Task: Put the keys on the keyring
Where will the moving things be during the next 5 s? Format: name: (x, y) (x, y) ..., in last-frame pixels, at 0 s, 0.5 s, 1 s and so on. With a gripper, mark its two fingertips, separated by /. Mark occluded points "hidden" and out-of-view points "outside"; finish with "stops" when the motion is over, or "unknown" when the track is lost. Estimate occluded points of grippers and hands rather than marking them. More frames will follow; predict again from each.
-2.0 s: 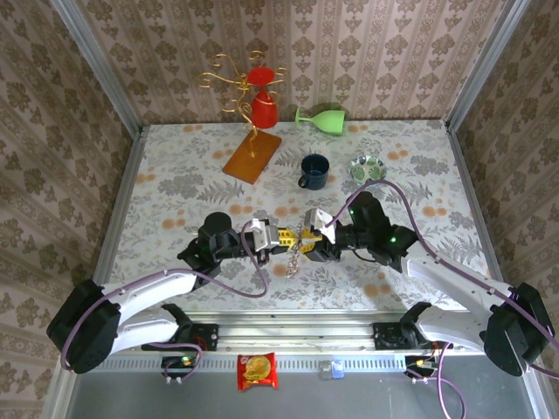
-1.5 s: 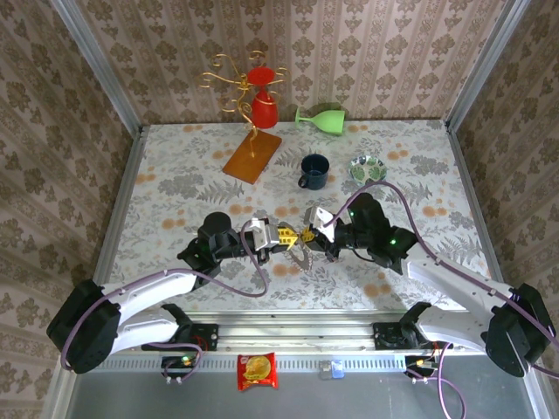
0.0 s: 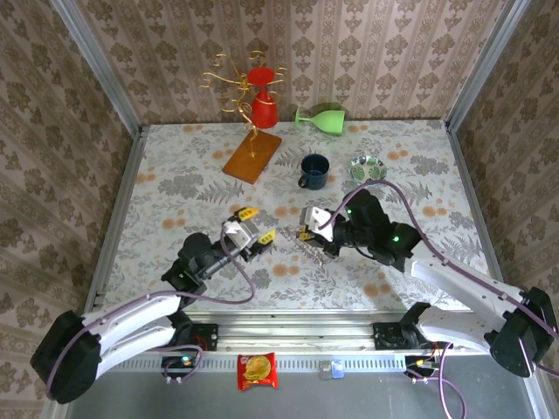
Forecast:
metal keyring disc with small rings: (304, 246) (249, 253) (271, 238) (280, 240) (280, 240) (280, 240) (281, 241) (281, 241) (284, 242) (290, 242) (292, 250)
key with yellow tag: (301, 236) (259, 234) (290, 222) (301, 226) (306, 231) (303, 244) (300, 251) (297, 258) (298, 255) (304, 237) (299, 236)
robot's left gripper: (257, 210)/(272, 227) (211, 193)/(233, 199) (204, 192)/(226, 196) (211, 194)/(232, 199) (222, 195)/(242, 199) (223, 199)/(243, 201) (221, 198)/(241, 200) (217, 202)/(237, 203) (218, 200)/(237, 202) (227, 198)/(244, 204) (255, 206)/(262, 217)
robot's right gripper: (298, 235)/(298, 234) (257, 233)/(258, 232) (294, 221)/(294, 221) (308, 227)/(311, 217) (303, 229)/(310, 223) (294, 248)/(302, 251) (287, 257)/(294, 261) (288, 259)/(290, 261) (295, 262)/(296, 262) (298, 242)/(299, 242) (293, 238)/(293, 237)

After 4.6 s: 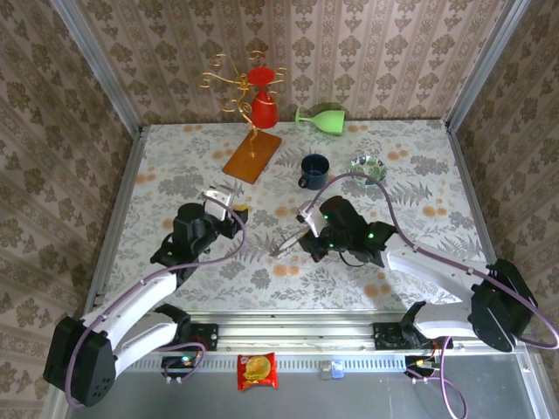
metal keyring disc with small rings: (292, 242) (291, 252) (290, 253) (287, 255) (286, 257) (286, 260) (286, 263) (288, 263) stops
key with yellow tag: (305, 233) (297, 237) (291, 237) (287, 239) (285, 242) (285, 244) (285, 247) stops
robot's left gripper: (231, 198)/(247, 205) (262, 213)/(267, 224) (279, 236)/(280, 247) (281, 241)/(282, 248) (282, 241)/(283, 247) (283, 245)/(284, 245) (286, 250)/(286, 250) (286, 249)/(286, 250) (286, 244)/(286, 252) (286, 249)/(286, 250) (288, 248)/(288, 248)
robot's right gripper: (299, 239)/(299, 238) (291, 240)/(292, 239) (286, 239)/(286, 238) (281, 239)/(281, 238) (282, 246)/(282, 245) (283, 246)/(283, 240) (289, 252)/(289, 244) (288, 249)/(288, 248) (287, 247)/(287, 246) (286, 248)/(286, 248) (295, 252)/(296, 242)

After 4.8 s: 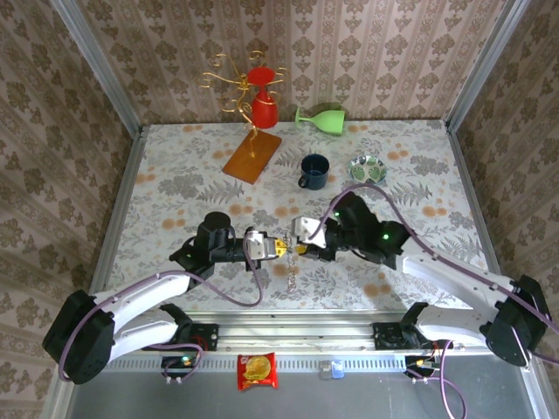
robot's left gripper: (287, 248)/(287, 248) (288, 250)/(288, 251) (289, 249)/(289, 252) (288, 249)/(288, 251) (288, 251)/(288, 252) (288, 252)/(288, 252) (288, 253)/(289, 253) (289, 254)/(289, 254) (288, 249)/(289, 256) (239, 203)/(257, 219) (193, 240)/(213, 233)
robot's right gripper: (295, 248)/(296, 237) (291, 252)/(291, 242) (288, 249)/(288, 249) (291, 251)/(291, 250) (289, 251)/(289, 246) (289, 252)/(288, 245) (290, 255)/(290, 247) (289, 255)/(289, 252) (289, 254)/(289, 253) (292, 250)/(292, 250) (292, 250)/(292, 249)

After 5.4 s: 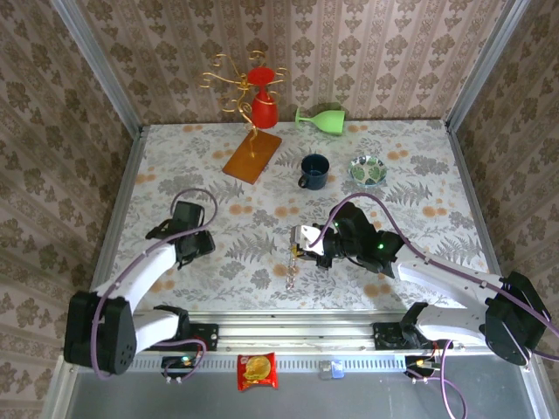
metal keyring disc with small rings: (292, 263) (292, 263) (292, 263) (292, 263) (292, 263) (293, 264) (293, 262) (293, 260) (286, 263) (281, 262) (278, 260)
key with yellow tag: (294, 251) (294, 251) (294, 251) (294, 251) (295, 251) (295, 251) (295, 250) (296, 250) (290, 252) (285, 251) (282, 248)
key with black tag: hidden (204, 245) (199, 245) hidden (258, 237) (267, 242) (270, 246) (271, 255) (275, 257) (276, 254) (275, 250)
robot's left gripper: (197, 247)/(209, 243) (201, 236)/(211, 234) (203, 236)/(207, 235) (211, 232)/(212, 232) (241, 233)/(241, 233) (264, 241)/(264, 241) (269, 251)/(269, 251) (268, 250)/(268, 250) (274, 255)/(274, 255) (275, 240)/(275, 240) (277, 238)/(277, 238)

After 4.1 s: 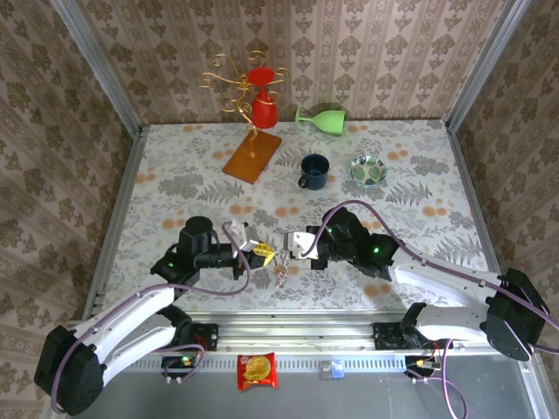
metal keyring disc with small rings: (284, 264) (280, 261) (277, 259) (275, 257) (276, 255) (277, 253) stops
key with yellow tag: (288, 253) (285, 250) (281, 247) stops
key with black tag: (276, 258) (276, 253) (275, 249) stops
robot's left gripper: (274, 253)/(274, 253) (278, 240)/(278, 240) (277, 238)/(277, 238) (276, 237)/(276, 237) (271, 237)/(271, 237) (274, 248)/(274, 248) (274, 239)/(275, 239) (275, 236)/(275, 237) (274, 243)/(275, 243) stops
robot's right gripper: (288, 248)/(288, 248) (289, 246)/(289, 246) (283, 246)/(284, 245) (278, 243)/(278, 243) (283, 239)/(283, 238) (287, 229)/(288, 228) (281, 240)/(281, 240) (278, 246)/(278, 245) (290, 234)/(291, 233) (283, 237)/(283, 236) (281, 239)/(281, 238)

